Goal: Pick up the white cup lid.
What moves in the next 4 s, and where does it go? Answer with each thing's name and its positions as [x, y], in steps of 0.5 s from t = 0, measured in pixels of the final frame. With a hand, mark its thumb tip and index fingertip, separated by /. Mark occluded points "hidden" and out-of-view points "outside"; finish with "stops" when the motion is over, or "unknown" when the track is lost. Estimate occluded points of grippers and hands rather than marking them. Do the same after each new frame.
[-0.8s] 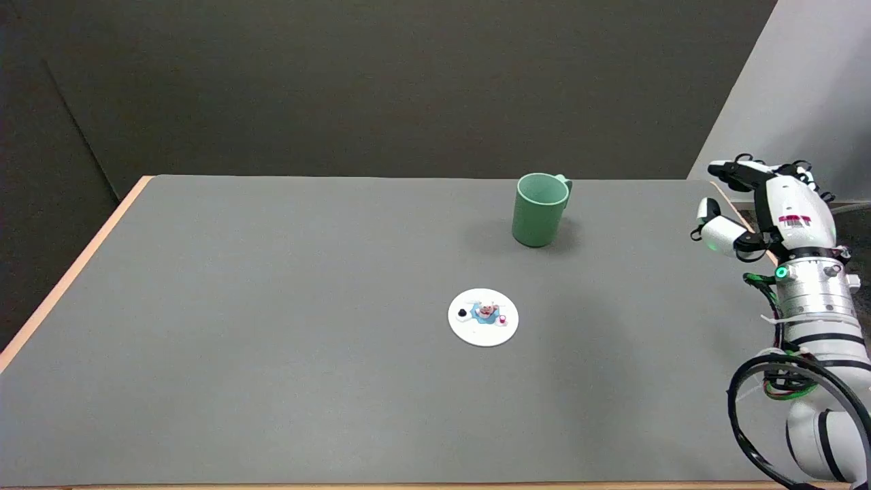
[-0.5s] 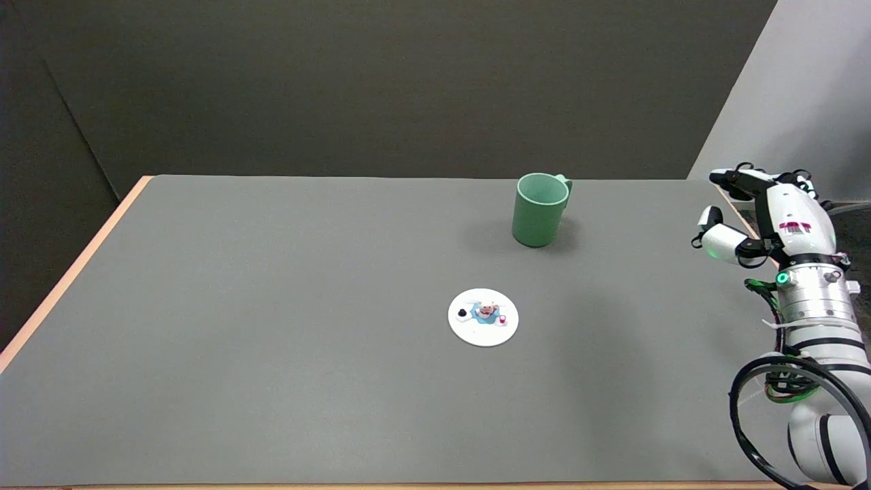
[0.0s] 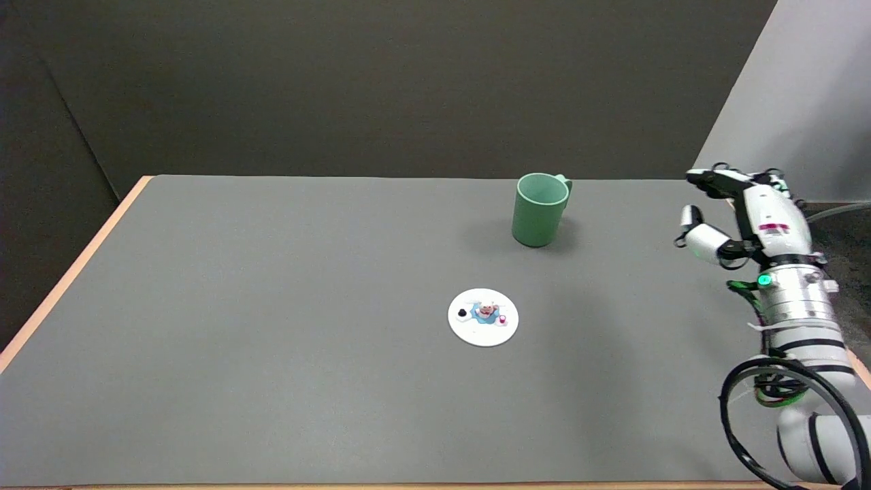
white cup lid: [483, 317] [483, 317] [483, 317] [483, 317] [483, 317] [483, 317] [483, 317] [480, 308] [473, 278]
five-fingered robot hand: [690, 207]/[687, 176] [595, 230]/[589, 201] [519, 255]/[510, 227] [490, 282]/[479, 255] [488, 301]/[475, 276] [487, 313]/[472, 289] [485, 318]/[473, 299] [482, 310]/[474, 296] [475, 283]/[469, 267]

